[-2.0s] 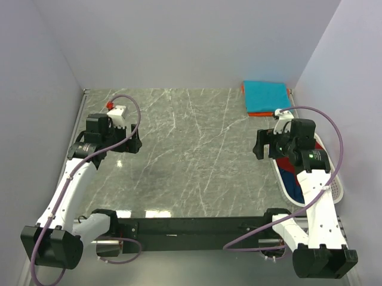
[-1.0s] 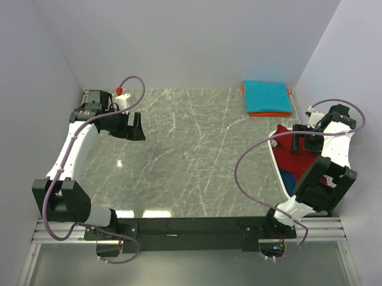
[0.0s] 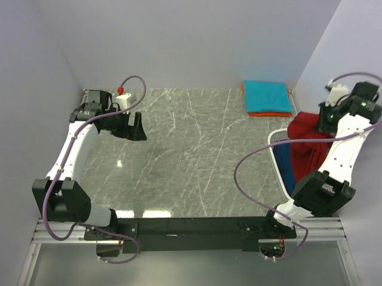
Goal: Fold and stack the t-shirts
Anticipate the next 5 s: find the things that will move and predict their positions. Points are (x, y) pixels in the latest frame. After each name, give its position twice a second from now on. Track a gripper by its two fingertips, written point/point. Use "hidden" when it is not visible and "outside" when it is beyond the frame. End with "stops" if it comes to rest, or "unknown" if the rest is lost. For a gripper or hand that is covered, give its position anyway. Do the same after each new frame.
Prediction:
red t-shirt: (310, 145) (273, 91) (209, 117) (192, 150) (192, 150) (192, 150) (194, 149) (195, 148) (195, 148) (192, 137) (177, 91)
robot's left gripper: (131, 134)/(146, 138) (129, 123)/(144, 125) (119, 122)/(137, 123) (125, 134)/(140, 140) (159, 147)/(167, 159) (163, 127)/(173, 137) (171, 135)/(171, 135) (163, 115)/(168, 119) (185, 129)/(189, 133) (178, 115)/(178, 115) (152, 69)/(152, 69)
robot's right gripper: (316, 130)/(316, 130) (273, 83)/(274, 83) (215, 97)/(215, 96) (200, 144)/(210, 135) (221, 156)/(231, 153) (220, 145)/(230, 144) (224, 145)/(224, 145) (228, 127)/(228, 127) (229, 135)/(229, 135) (232, 125)/(232, 125) (234, 73)/(234, 73)

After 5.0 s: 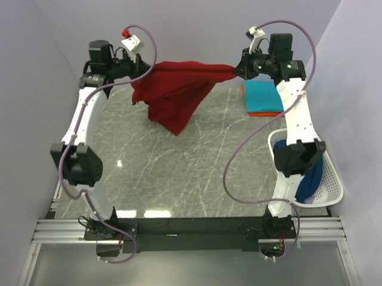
red t-shirt: (177, 91) (159, 125) (152, 150) (152, 150) (154, 150) (160, 146) (149, 148) (144, 149) (145, 149) (146, 150) (164, 162)
robot's left gripper: (152, 69)/(152, 69) (122, 133)/(131, 147) (111, 141)/(121, 146) (118, 143)/(129, 143) (136, 122)/(136, 122) (137, 104)/(137, 104) (100, 138)/(100, 138) (102, 141)/(102, 141) (105, 133)/(105, 133) (108, 125)/(108, 125) (160, 107)/(160, 107)
robot's right gripper: (234, 73)/(234, 73) (193, 163)/(196, 148) (181, 137)/(187, 128) (176, 141)/(183, 136) (194, 167)/(194, 167) (196, 152)/(200, 150) (200, 155)/(201, 155) (193, 147)/(198, 143) (176, 140)/(185, 134) (184, 145)/(184, 145) (200, 194)/(202, 188)

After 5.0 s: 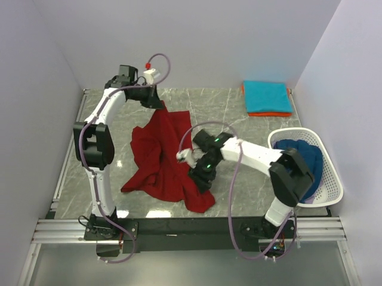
red t-shirt: (166, 163) (168, 167) (169, 173) (169, 172) stops
robot's left gripper: (163, 107)/(163, 107) (168, 137)/(168, 137) (159, 168)/(159, 168) (154, 147)/(154, 147) (155, 143)/(155, 143) (153, 140)/(153, 140) (154, 148)/(155, 153) (151, 131)/(153, 142) (148, 142)/(149, 142) (132, 148)/(132, 148) (134, 148)/(134, 148)
robot's right gripper: (201, 193)/(203, 185) (211, 127)/(218, 123) (197, 124)/(204, 121) (203, 155)/(208, 152) (202, 165)/(207, 159) (193, 160)/(196, 153) (200, 156)/(200, 156) (206, 155)/(206, 155) (214, 156)/(214, 156) (209, 157)/(211, 151) (192, 159)/(193, 154)

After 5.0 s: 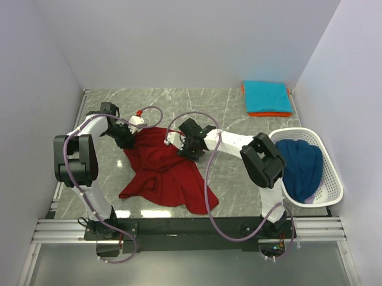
red t-shirt: (167, 170) (167, 171) (167, 173) (169, 174) (169, 174) (169, 174) (168, 173) (167, 173) (167, 173) (169, 166) (178, 132)
robot's left gripper: (134, 148)/(134, 148) (124, 147)/(124, 147) (110, 165)/(110, 165) (134, 137)/(135, 142) (152, 139)/(152, 145) (155, 140)/(155, 142) (131, 125)/(131, 125) (127, 127)/(127, 127) (126, 128)/(126, 128) (116, 120)/(116, 120) (88, 83)/(88, 83)
robot's right gripper: (192, 160)/(194, 154) (211, 153)/(211, 153) (234, 165)/(234, 165) (236, 168)/(236, 168) (237, 168)/(237, 168) (237, 167)/(237, 167) (231, 152)/(231, 152) (231, 153)/(234, 147) (235, 156)/(238, 149) (238, 142)/(238, 142) (246, 84)/(246, 84)

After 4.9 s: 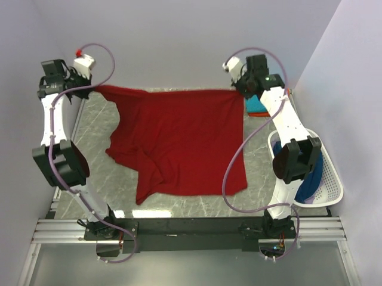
red t-shirt: (180, 141) (167, 72) (182, 87) (185, 126) (180, 145) (176, 143) (177, 142) (178, 146) (180, 150) stops
robot's left gripper: (92, 89)/(92, 89) (41, 39)/(41, 39) outside (31, 60)/(31, 60) (92, 112)/(92, 112) (100, 93)/(100, 93) (105, 103)/(105, 103) (110, 124)/(110, 124) (132, 150)/(132, 150) (137, 155)/(137, 155) (138, 156)/(144, 157)
robot's right gripper: (244, 92)/(244, 92) (280, 43)/(280, 43) (351, 33)/(351, 33) (307, 31)/(307, 31) (235, 86)/(235, 86) (227, 76)/(227, 76) (227, 78)/(227, 78) (229, 84)/(229, 84) (234, 93)/(234, 93) (235, 97)/(235, 97) (235, 100)/(238, 94)

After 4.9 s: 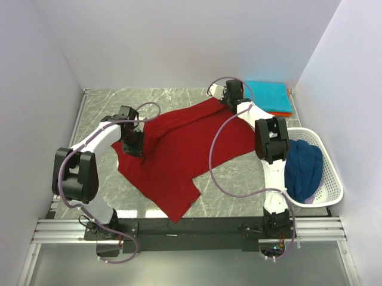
red t-shirt: (181, 151) (181, 151) (181, 151) (175, 152) (168, 153) (164, 153) stops
robot's left gripper: (138, 157)/(142, 157) (127, 150)/(131, 150) (128, 156)/(128, 156) (113, 135)/(113, 135) (116, 119)/(125, 121) (134, 126)/(143, 129) (140, 128)/(143, 129) (142, 135)/(142, 135) (137, 133)/(142, 136) (117, 107)/(124, 107) (124, 111)/(126, 110)
robot's right gripper: (235, 99)/(237, 95) (235, 110)/(239, 100) (239, 133)/(241, 131) (222, 162)/(223, 159) (228, 122)/(232, 119) (231, 130)/(236, 128) (234, 128)/(238, 125) (235, 125)/(239, 123) (235, 125)/(239, 123) (235, 123)/(240, 120) (236, 122)/(239, 120)

